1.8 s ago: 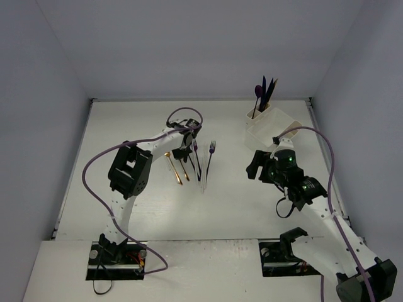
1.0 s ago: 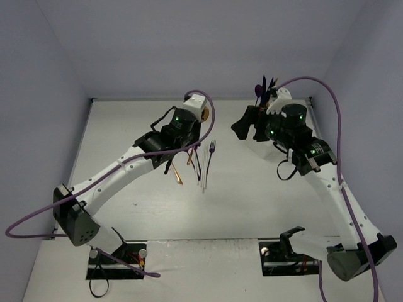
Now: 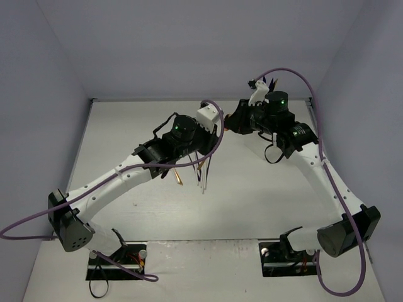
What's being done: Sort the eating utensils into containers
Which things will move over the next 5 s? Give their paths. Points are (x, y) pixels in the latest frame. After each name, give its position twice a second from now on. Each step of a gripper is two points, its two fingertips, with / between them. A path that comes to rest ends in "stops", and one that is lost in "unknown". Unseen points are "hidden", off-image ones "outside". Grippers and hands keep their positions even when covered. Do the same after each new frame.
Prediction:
gold spoon: (214, 141) (233, 124) (249, 108) (260, 95) (258, 99) stops
robot's left gripper: (218, 139)/(218, 139) (204, 139)/(220, 148) (160, 153)/(181, 157) (145, 161)/(167, 164) (147, 164)/(168, 167) (147, 166)/(168, 169) (158, 155)/(179, 153) (173, 156)/(192, 151) (177, 158)/(187, 155) (183, 158)/(189, 156) (182, 157)/(182, 157)
robot's right gripper: (224, 123)/(225, 123) (236, 116)/(236, 116) (268, 82)/(268, 82) (268, 76)/(269, 76) (263, 88)/(264, 88) (252, 97)/(269, 93) (274, 97)/(300, 99) (290, 132)/(317, 139) (294, 148)/(321, 155) (290, 151)/(316, 157) (289, 151)/(315, 157)

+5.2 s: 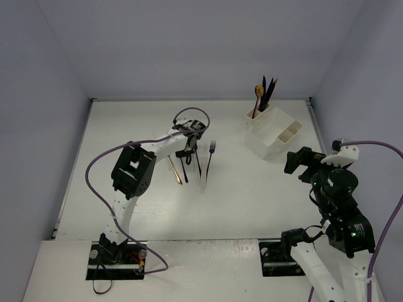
purple spoon: (181, 161) (190, 149) (220, 145) (227, 145) (232, 145) (240, 129) (250, 107) (257, 94) (257, 101) stops
robot's left gripper: (180, 156)/(180, 156) (190, 139)/(190, 139) (226, 137)/(226, 137) (236, 142)/(236, 142) (236, 140)/(236, 140) (203, 137)/(221, 147) (146, 160)/(168, 163) (136, 168)/(158, 170) (139, 172)/(161, 173) (143, 172)/(164, 169) (153, 160)/(163, 157)
robot's right gripper: (289, 151)/(314, 157) (272, 144)/(297, 146) (246, 127)/(265, 126) (236, 124)/(247, 122) (238, 128)/(239, 128) (247, 109)/(247, 109) (259, 73)/(259, 72) (262, 80)/(262, 80) (256, 87)/(266, 85) (261, 87)/(285, 85) (276, 123)/(301, 127)

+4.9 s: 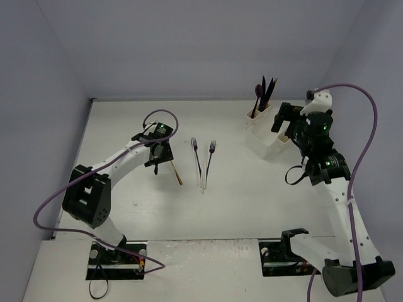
white chopstick: (152, 139) (152, 139) (152, 139) (147, 139) (143, 131) (180, 141) (208, 147) (217, 147) (224, 141) (255, 126) (309, 106)
robot's left gripper: (153, 163)/(164, 159) (148, 147)/(154, 144) (153, 141)/(157, 140) (152, 142)/(152, 142) (143, 128)/(143, 128) (193, 124)/(193, 124) (218, 131)/(218, 131) (225, 131)/(225, 131) (228, 129)/(228, 129) (189, 134)/(209, 141) (139, 163)/(161, 163)
robot's right gripper: (277, 116)/(303, 120) (275, 140)/(300, 143) (273, 148)/(298, 150) (273, 149)/(297, 152) (261, 144)/(283, 146) (244, 122)/(263, 121) (227, 116)/(240, 115) (224, 118)/(232, 118) (227, 122)/(227, 122) (265, 105)/(265, 105) (322, 84)/(322, 84)

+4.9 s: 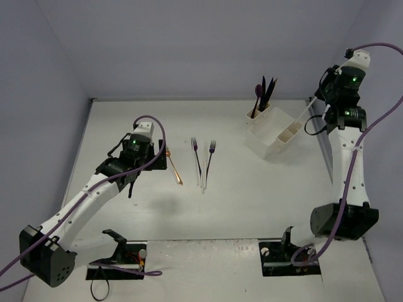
white chopstick: (309, 106) (305, 109) (300, 112) (299, 113) (299, 113) (299, 113) (299, 113) (299, 113) hidden hidden (299, 113)
white chopstick: (169, 163) (169, 163) (169, 163) (169, 163) (169, 163) (169, 163) (169, 163) (170, 161) (180, 148) (215, 134) (230, 139)
robot's left gripper: (142, 159)/(164, 159) (135, 168)/(157, 168) (139, 172)/(160, 171) (144, 173)/(165, 167) (154, 170)/(165, 165) (162, 173)/(170, 169) (164, 174)/(170, 171) (164, 176)/(164, 176) (179, 158)/(179, 158) (215, 149)/(215, 149) (224, 149)/(224, 149)
robot's right gripper: (322, 85)/(322, 85) (315, 89)/(315, 89) (303, 98)/(310, 100) (309, 86)/(332, 94) (297, 109)/(320, 119) (288, 120)/(310, 128) (283, 124)/(306, 131) (277, 126)/(300, 131) (250, 126)/(269, 126) (230, 122)/(245, 122) (229, 123)/(229, 123)

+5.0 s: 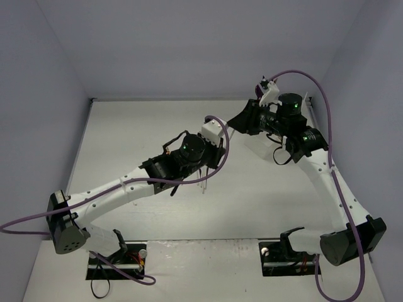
white chopstick: (229, 140) (241, 130) (288, 115) (303, 112) (300, 114) stops
robot's left gripper: (224, 149)/(224, 149) (215, 146)/(228, 153) (174, 156)/(195, 160) (155, 168)/(177, 169) (155, 171)/(177, 173) (158, 174)/(179, 175) (168, 170)/(189, 169) (182, 167)/(197, 166) (188, 169)/(195, 168) (190, 170)/(195, 169) (192, 170)/(192, 170)
robot's right gripper: (229, 123)/(231, 123) (234, 119)/(234, 119) (291, 97)/(291, 97) (320, 89)/(320, 89) (313, 91)/(313, 91) (302, 103)/(308, 104) (303, 90)/(327, 98) (295, 111)/(318, 120) (285, 126)/(308, 134) (282, 132)/(306, 139) (282, 133)/(305, 141)

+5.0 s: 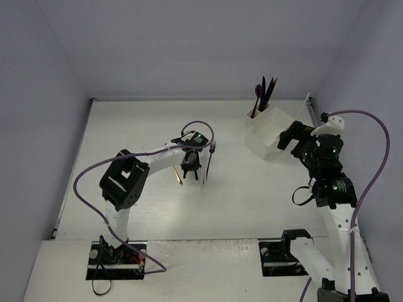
white chopstick: (193, 163) (192, 148) (222, 137) (231, 138) (242, 138) (278, 120) (303, 116) stops
robot's left gripper: (192, 170)/(192, 170) (191, 157)/(191, 157) (216, 154)/(216, 154) (230, 155)/(230, 155) (228, 153)/(232, 155) (188, 159)/(209, 167) (151, 169)/(173, 172) (148, 172)/(170, 175) (152, 175)/(174, 177) (165, 167)/(187, 168) (194, 173)/(203, 174)
robot's right gripper: (282, 133)/(305, 141) (271, 136)/(293, 141) (246, 131)/(263, 133) (234, 132)/(243, 132) (238, 131)/(238, 131) (283, 105)/(283, 105) (303, 97)/(303, 97) (305, 96)/(305, 96) (299, 103)/(307, 105) (303, 91)/(328, 99) (295, 117)/(319, 126)

